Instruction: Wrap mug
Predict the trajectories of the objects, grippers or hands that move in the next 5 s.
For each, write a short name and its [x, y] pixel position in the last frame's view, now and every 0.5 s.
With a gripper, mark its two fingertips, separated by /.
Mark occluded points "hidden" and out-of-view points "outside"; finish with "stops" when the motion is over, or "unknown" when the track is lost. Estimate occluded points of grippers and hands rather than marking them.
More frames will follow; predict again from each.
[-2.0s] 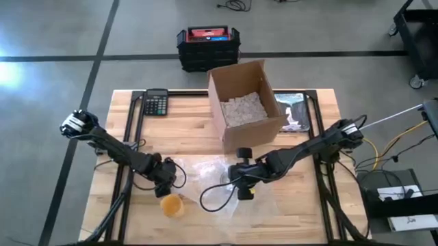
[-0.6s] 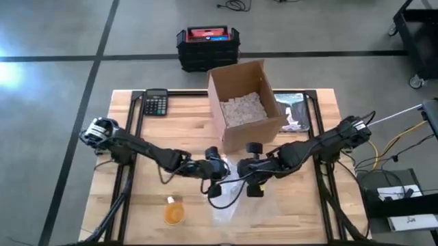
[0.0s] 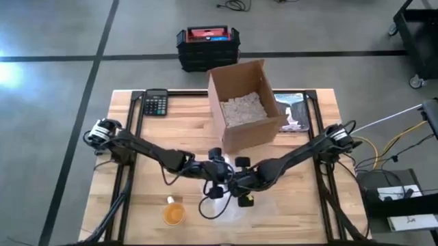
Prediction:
left gripper: [229, 178]/[229, 182] [221, 179]/[218, 191] [226, 186]/[224, 194] [227, 184]/[227, 189] [226, 184]/[225, 189] [224, 184]/[222, 193] [227, 185]/[226, 191] [230, 182]/[229, 187] [228, 183]/[227, 187] [225, 182]/[222, 193] [227, 184]/[225, 189]
right gripper: [229, 183]/[229, 187] [227, 182]/[227, 187] [227, 182]/[227, 187] [227, 182]/[227, 187] [226, 181]/[227, 189] [225, 182]/[226, 186] [227, 180]/[227, 186] [231, 174]/[233, 187] [228, 180]/[230, 187] [227, 181]/[228, 185] [228, 177]/[231, 187]

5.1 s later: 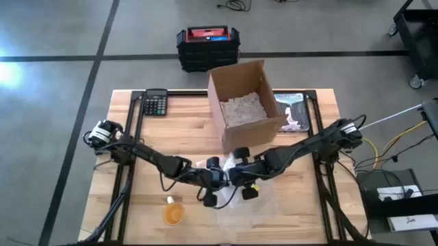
left gripper: [227, 184]/[226, 188] [227, 182]/[226, 186] [227, 182]/[226, 186] [227, 182]/[226, 187] [226, 182]/[225, 187] [225, 183]/[225, 187] [223, 181]/[221, 189] [221, 179]/[218, 190] [222, 180]/[220, 189] [217, 182]/[214, 190] [213, 183]/[209, 190]

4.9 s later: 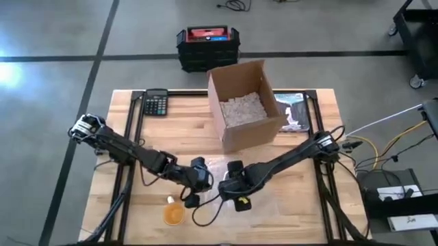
pale mug: [228, 180] [236, 143] [244, 105] [248, 82] hidden [243, 110] stops
clear bubble wrap sheet: [229, 182] [236, 143] [244, 105] [247, 90] [242, 108] stops
right gripper: [223, 180]/[225, 191] [234, 144]/[236, 154] [245, 107]/[246, 117] [246, 89]/[249, 98] [235, 101]/[240, 107] [236, 95]/[244, 102] [248, 101]/[253, 112] [247, 151]/[250, 165] [232, 188]/[234, 197] [229, 191]/[230, 195] [250, 182]/[250, 186]

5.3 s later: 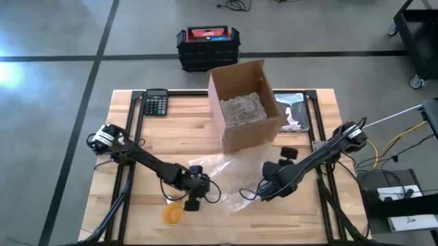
left gripper: [207, 191]/[206, 194] [213, 190]/[212, 193] [219, 190]/[218, 193] [218, 190]/[217, 194] [213, 191]/[212, 195] [211, 191]/[211, 194] [212, 190]/[211, 193] [214, 191]/[213, 194] [214, 191]/[213, 194] [203, 187]/[202, 190] [201, 187]/[200, 191]
right gripper: [264, 177]/[263, 180] [252, 179]/[251, 183] [240, 181]/[239, 185] [246, 182]/[246, 186] [262, 183]/[261, 186] [264, 181]/[263, 186] [258, 178]/[256, 189] [247, 186]/[246, 195] [227, 180]/[229, 185] [259, 179]/[259, 182] [275, 179]/[273, 187]

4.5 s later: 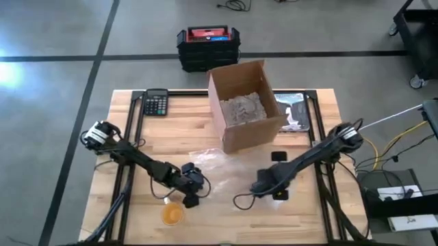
clear bubble wrap sheet: [237, 180] [236, 180] [235, 180] [234, 179] [232, 177] [230, 177] [227, 177] stops
left gripper: [203, 187]/[202, 190] [201, 187]/[200, 191] [214, 184]/[213, 188] [211, 185]/[210, 189] [207, 187]/[206, 190] [198, 193]/[196, 198] [184, 202]/[179, 210] [174, 203]/[166, 209] [175, 198]/[166, 204] [173, 200]/[168, 204] [171, 199]/[168, 202]
right gripper: [259, 179]/[259, 182] [275, 179]/[273, 187] [240, 179]/[241, 188] [247, 175]/[247, 179] [269, 162]/[268, 166] [276, 156]/[275, 159] stops

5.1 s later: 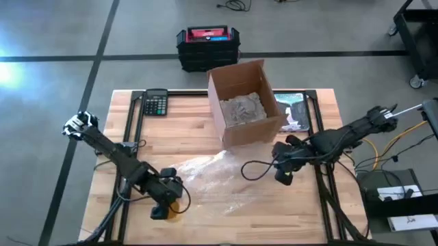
white mug with orange interior: [169, 208] [180, 206] [191, 204] [203, 196] [204, 197] [214, 189] [222, 186] [226, 187] stops
clear bubble wrap sheet: [227, 178] [224, 186] [222, 193] [208, 196] [210, 192] [212, 192] [214, 193] [216, 194] [218, 195] [220, 196] [216, 196]
left gripper: [171, 199]/[168, 202] [180, 197]/[177, 200] [188, 195]/[185, 197] [199, 188]/[197, 191] [200, 188]/[198, 192] [211, 180]/[209, 184] [219, 177]/[217, 181] [225, 179]/[222, 182] [228, 179]/[223, 185] [220, 178]/[214, 190] [210, 181]/[208, 192]
right gripper: [274, 154]/[272, 158] [272, 161]/[271, 164] [270, 167]/[269, 171] [238, 191]/[240, 201] [241, 172]/[241, 181] [247, 166]/[246, 172] [256, 169]/[255, 174] [268, 176]/[266, 181] [276, 186]/[274, 190] [279, 196]/[278, 200] [274, 196]/[273, 200]

